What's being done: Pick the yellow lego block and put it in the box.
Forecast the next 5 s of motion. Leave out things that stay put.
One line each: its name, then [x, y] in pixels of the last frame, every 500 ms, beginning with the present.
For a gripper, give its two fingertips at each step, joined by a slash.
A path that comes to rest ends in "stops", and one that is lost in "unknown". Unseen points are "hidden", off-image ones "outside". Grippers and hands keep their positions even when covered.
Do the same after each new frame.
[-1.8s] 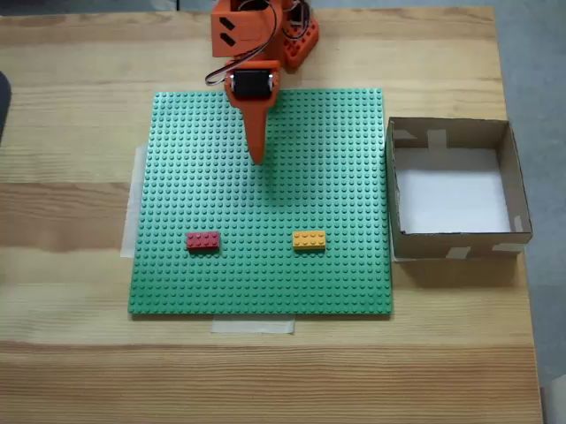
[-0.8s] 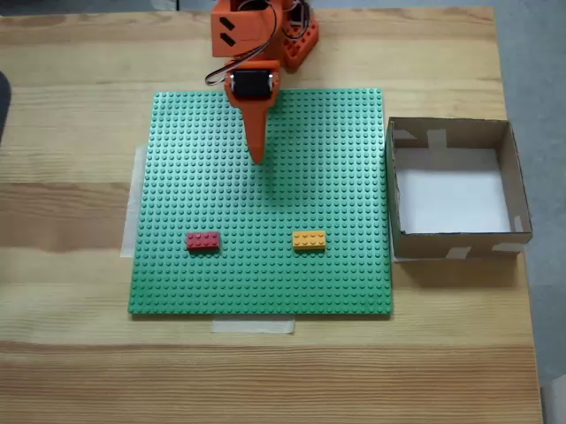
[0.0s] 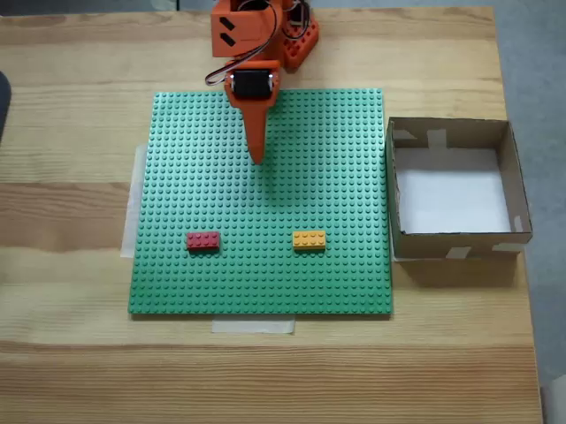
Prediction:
orange robot gripper: [257, 163]/[257, 160] [257, 163]/[257, 160] [257, 163]/[257, 160] [257, 163]/[257, 160] [257, 163]/[257, 160] [257, 163]/[257, 160] [256, 159]/[256, 157] [231, 144]/[232, 141] [208, 159]/[210, 155] [199, 176]/[201, 173] [217, 187]/[218, 183]

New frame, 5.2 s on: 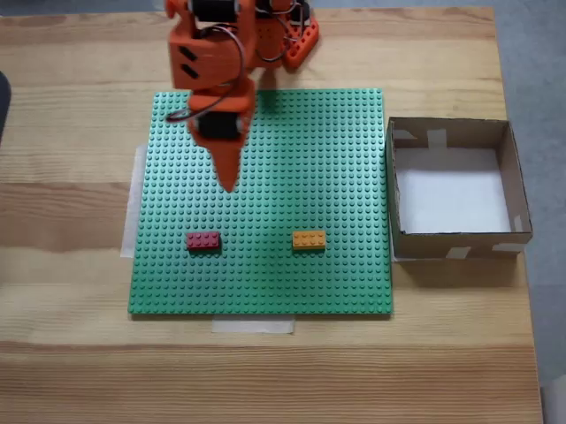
yellow lego block: [309, 240] [309, 240] [309, 240] [309, 240] [309, 240] [309, 240] [309, 239] [308, 236] [303, 228] [311, 182] [378, 87]
orange robot gripper: [229, 191]/[230, 186] [257, 214]/[256, 202] [285, 237]/[282, 218] [304, 252]/[300, 228] [308, 255]/[304, 230] [310, 258]/[307, 233] [313, 251]/[310, 231] [308, 247]/[306, 230] [303, 238]/[302, 222] [313, 190]/[310, 176] [388, 91]/[375, 83]

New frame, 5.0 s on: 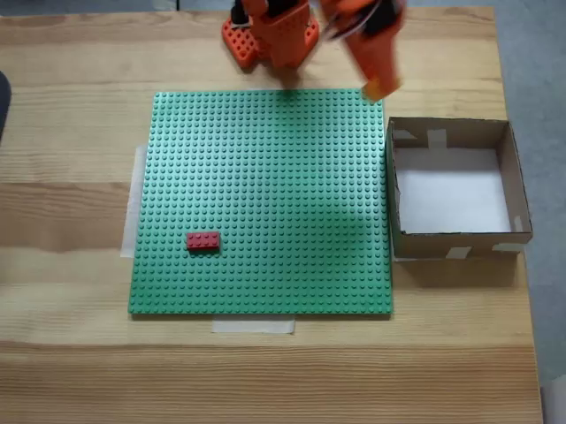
yellow lego block: [378, 87] [450, 119] [462, 178] [467, 201] stops
orange robot gripper: [388, 91]/[375, 83] [464, 121]/[446, 116] [475, 184]/[455, 173] [480, 206]/[461, 195] [483, 177]/[454, 166] [396, 136]/[374, 123] [283, 127]/[281, 116] [262, 143]/[262, 140] [260, 157]/[260, 155] stops

